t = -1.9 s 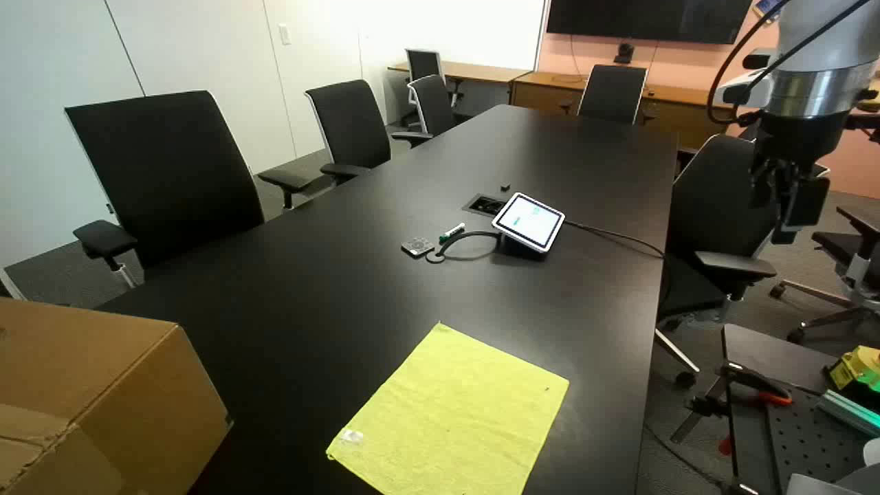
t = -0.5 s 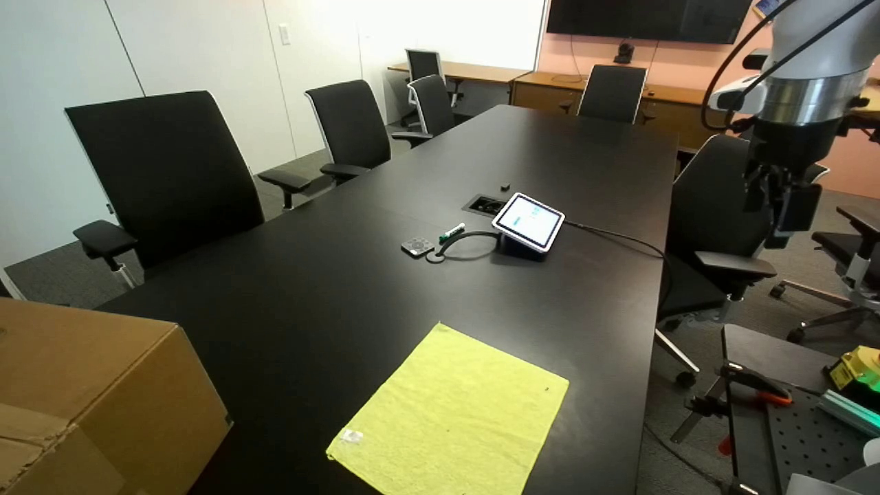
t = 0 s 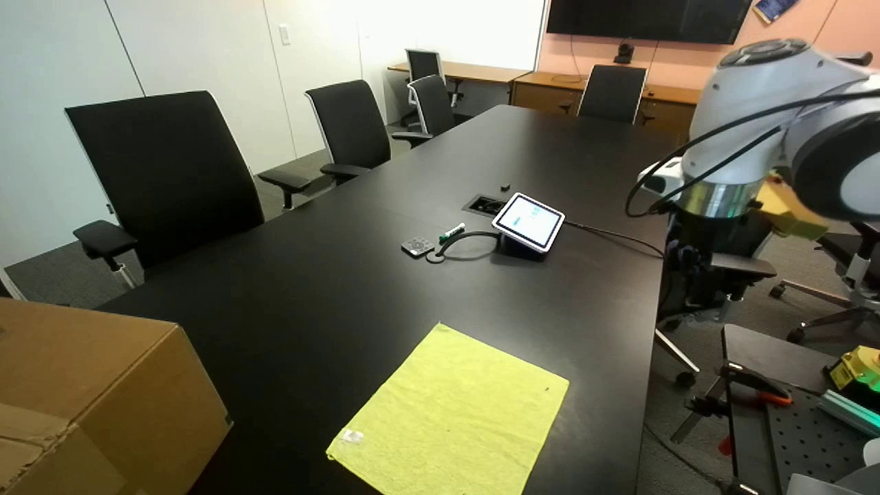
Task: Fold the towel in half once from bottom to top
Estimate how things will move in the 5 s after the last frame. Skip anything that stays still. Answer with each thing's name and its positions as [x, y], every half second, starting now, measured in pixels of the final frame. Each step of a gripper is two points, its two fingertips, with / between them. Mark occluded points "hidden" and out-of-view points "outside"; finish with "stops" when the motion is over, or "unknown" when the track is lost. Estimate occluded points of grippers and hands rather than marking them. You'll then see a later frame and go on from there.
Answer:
gripper: [670, 269]/[684, 308] [621, 321]/[621, 359] [590, 359]/[581, 396] [575, 381]/[562, 419] [565, 379]/[548, 413] [566, 390]/[550, 425] [560, 386]/[546, 421] [553, 375]/[539, 406] [553, 377]/[540, 408] [550, 387]/[542, 407] [547, 393]/[546, 395]

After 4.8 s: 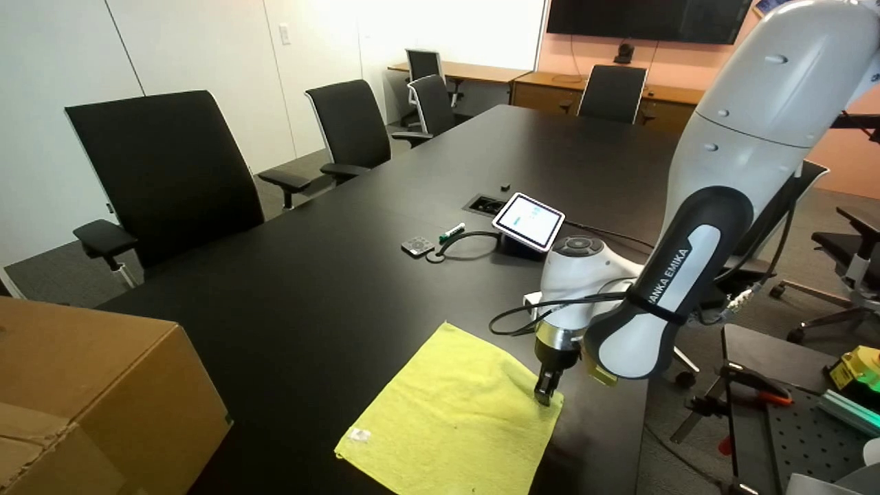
yellow towel: [458, 425] [449, 424] [440, 423] [432, 421] [428, 416] stops
gripper: [548, 393]/[544, 403] [545, 386]/[544, 388] [520, 369]/[519, 371] [477, 341]/[476, 342] [449, 330]/[445, 333] [440, 328]/[421, 346] [496, 393]/[483, 434] [520, 424]/[519, 474] [501, 432]/[502, 485] [478, 429]/[480, 484] [476, 434]/[478, 486]

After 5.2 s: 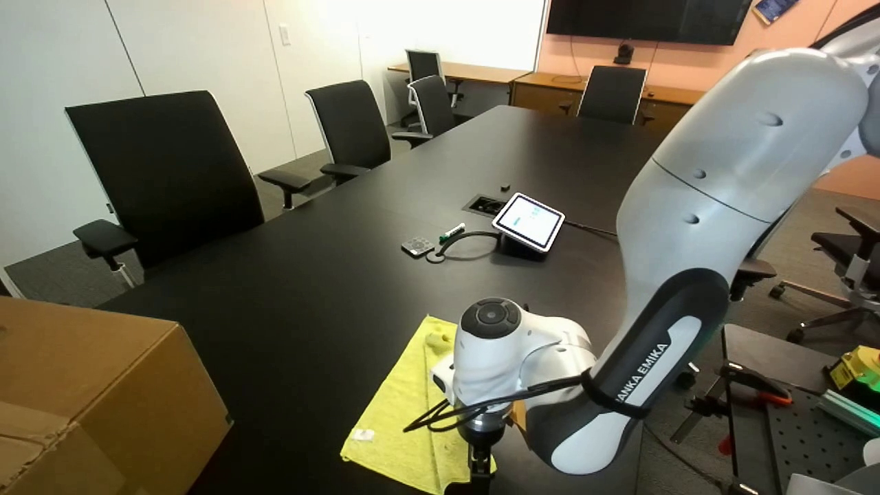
yellow towel: [425, 412] [424, 414] [421, 413] [417, 411] [414, 410] [406, 412] [388, 417] [378, 420] stops
gripper: [476, 436]/[477, 487] [472, 439]/[473, 481] [472, 449]/[472, 462] [466, 443]/[466, 445] [443, 422]/[443, 425] [398, 419]/[398, 422] [367, 440]/[367, 443] [334, 405]/[326, 431] [367, 340]/[349, 389] [481, 307]/[471, 353] [572, 285]/[569, 330]

